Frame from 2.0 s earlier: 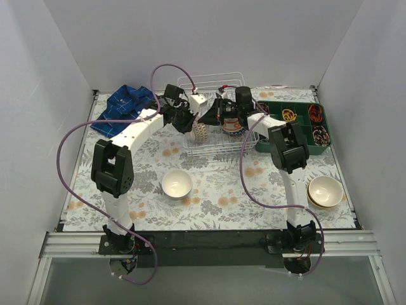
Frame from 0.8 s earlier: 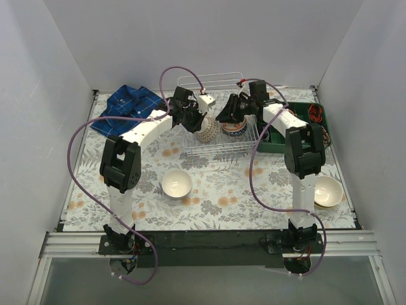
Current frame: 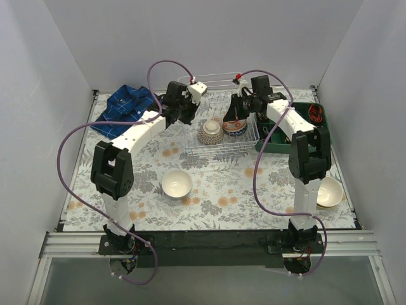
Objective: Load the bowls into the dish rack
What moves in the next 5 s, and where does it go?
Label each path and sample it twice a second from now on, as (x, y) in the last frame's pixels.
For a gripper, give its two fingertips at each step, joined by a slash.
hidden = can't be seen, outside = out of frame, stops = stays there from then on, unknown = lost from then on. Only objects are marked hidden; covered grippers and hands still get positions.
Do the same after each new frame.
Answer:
brown patterned bowl: (211, 133) (210, 132) (208, 131) (205, 129) (204, 128) (205, 127) stops
white bowl: (177, 184) (177, 184) (177, 184) (177, 184) (177, 184) (177, 184) (176, 183) (169, 162) (171, 137) (195, 126) (200, 126)
robot's left gripper: (193, 117)/(194, 118) (172, 110)/(173, 110) (162, 111)/(163, 111) (160, 115)/(161, 115) (132, 112)/(148, 116) (116, 128)/(136, 130) (104, 148)/(125, 149) (105, 148)/(126, 150) (138, 113)/(139, 114) (186, 114)/(187, 114) (190, 127)/(190, 128)
robot's right gripper: (223, 120)/(223, 120) (215, 130)/(215, 130) (218, 135)/(218, 135) (214, 130)/(214, 130) (212, 134)/(214, 128) (191, 200)/(187, 190) (187, 200)/(183, 192) (174, 191)/(174, 191) (185, 128)/(185, 128) (200, 118)/(200, 118) (201, 122)/(201, 122)

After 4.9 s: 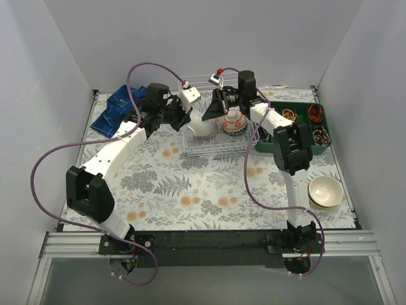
white bowl: (200, 124) (200, 132) (201, 135) (203, 133) (205, 128) (210, 123) (211, 120) stops
robot's left gripper: (191, 120)/(191, 121) (189, 133)/(189, 134) (191, 142)/(192, 143) (195, 141)/(196, 142) (198, 137)/(198, 138) (202, 126)/(202, 127) (203, 122)/(204, 122) (179, 94)/(193, 106) (159, 121)/(175, 130) (140, 127)/(158, 136) (138, 124)/(156, 134)
robot's right gripper: (201, 118)/(201, 118) (201, 126)/(201, 126) (200, 127)/(200, 127) (202, 122)/(201, 123) (209, 110)/(208, 111) (209, 102)/(210, 101) (216, 102)/(219, 100) (261, 113)/(273, 109) (294, 165)/(306, 159) (297, 192)/(309, 185) (307, 200)/(319, 195)

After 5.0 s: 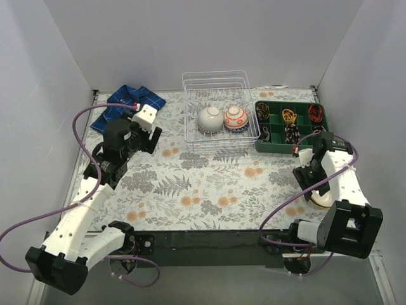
beige bowl with cream interior: (325, 191) (325, 191) (322, 191) (313, 189) (310, 191) (312, 188) (313, 186) (312, 186) (304, 185) (301, 184) (303, 180)
yellow patterned bowl: (324, 193) (324, 193) (322, 193) (311, 191) (308, 194) (310, 190) (312, 188) (310, 188) (302, 187) stops
robot's left gripper: (138, 125)/(156, 134) (131, 121)/(150, 130) (125, 118)/(144, 125) (125, 120)/(144, 127) (130, 122)/(148, 131) (132, 123)/(149, 132) (135, 127)/(151, 137) (135, 127)/(150, 137) (135, 130)/(151, 140) (133, 132)/(150, 141) (133, 133)/(150, 143)
robot's right gripper: (307, 199)/(320, 195) (305, 200)/(315, 197) (307, 194)/(309, 194) (308, 185)/(308, 185) (314, 168)/(314, 168) (297, 190)/(308, 184) (291, 192)/(303, 185) (288, 191)/(298, 186) (287, 191)/(292, 187) (288, 194)/(293, 191) (293, 189)/(293, 189)

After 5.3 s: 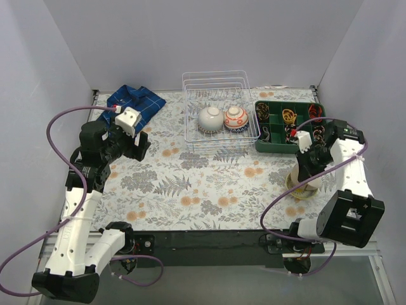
beige bowl with cream interior: (306, 176) (301, 153) (272, 121) (247, 110) (230, 117) (224, 127) (225, 129) (228, 128) (232, 126) stops
robot's left gripper: (134, 132)/(151, 142) (139, 130)/(155, 141) (168, 118)/(169, 119) (185, 113)/(185, 114) (193, 104)/(194, 105) (202, 118)/(202, 118) (209, 131)/(209, 132) (220, 132)/(220, 133) (226, 131)/(226, 132) stops
robot's right gripper: (299, 180)/(299, 180) (300, 164)/(300, 164) (272, 115)/(272, 115) (244, 103)/(244, 103) (232, 113)/(232, 113) (228, 124)/(228, 124) (229, 126)/(229, 127) (232, 128)/(233, 130) (247, 124)/(249, 125) (246, 123)/(249, 125) (235, 127)/(240, 129)

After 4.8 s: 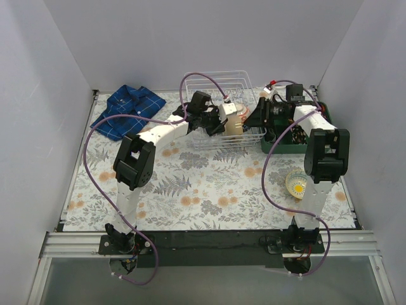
beige bowl with cream interior: (233, 126) (231, 128) (229, 127) (224, 129) (227, 130) (231, 130) (232, 130) (232, 130) (228, 129) (224, 129) (223, 129)
robot's left gripper: (225, 131)/(225, 132) (223, 134)/(223, 135) (215, 129)/(216, 131) (204, 111)/(208, 115) (198, 110)/(204, 116) (191, 106)/(203, 115) (182, 92)/(195, 98) (181, 109)/(192, 113) (185, 109)/(186, 109) stops
robot's right gripper: (243, 123)/(248, 125) (235, 128)/(238, 128) (234, 126)/(234, 126) (229, 127)/(229, 127) (236, 129)/(236, 131) (248, 128)/(250, 129) (252, 120)/(257, 120) (257, 105)/(265, 104) (253, 112)/(256, 111) (251, 111)/(251, 111) (250, 111)/(250, 111)

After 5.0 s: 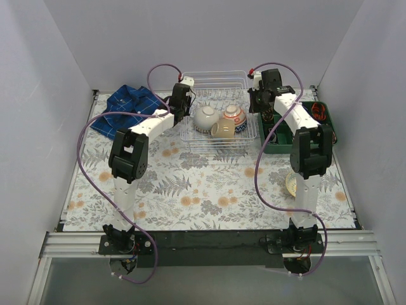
brown patterned bowl: (206, 122) (205, 123) (204, 125) (202, 130) (202, 137) (202, 137) (202, 137) (201, 138) hidden hidden hidden
white bowl: (206, 118) (205, 120) (204, 122) (202, 127) (202, 133) (202, 133) (201, 134) (201, 135) (195, 143) (193, 146) (193, 147)
beige bowl with cream interior: (223, 129) (222, 131) (221, 133) (219, 140) (219, 146) stops
orange and white patterned bowl: (234, 116) (233, 117) (232, 119) (230, 125) (228, 129) stops
blue patterned bowl: (235, 121) (234, 123) (233, 125) (231, 130) (230, 134) stops
white wire dish rack: (218, 112) (218, 113) (217, 115) (214, 120) (213, 125) stops
robot's left gripper: (182, 108)/(184, 109) (182, 108)/(183, 108) (180, 110)/(182, 110) (177, 116)/(179, 116) (175, 111)/(189, 115) (200, 124)/(200, 125) (211, 126)/(211, 126) (214, 125)/(215, 125) (207, 132)/(208, 132) (200, 129)/(204, 132) (208, 127)/(212, 130)
robot's right gripper: (250, 111)/(250, 111) (250, 111)/(250, 111) (249, 114)/(249, 114) (247, 121)/(247, 121) (244, 120)/(247, 119) (233, 117)/(234, 117) (229, 128)/(230, 128) (231, 138)/(231, 138) (232, 142)/(233, 142) (236, 134)/(237, 133) (230, 140)/(231, 139)

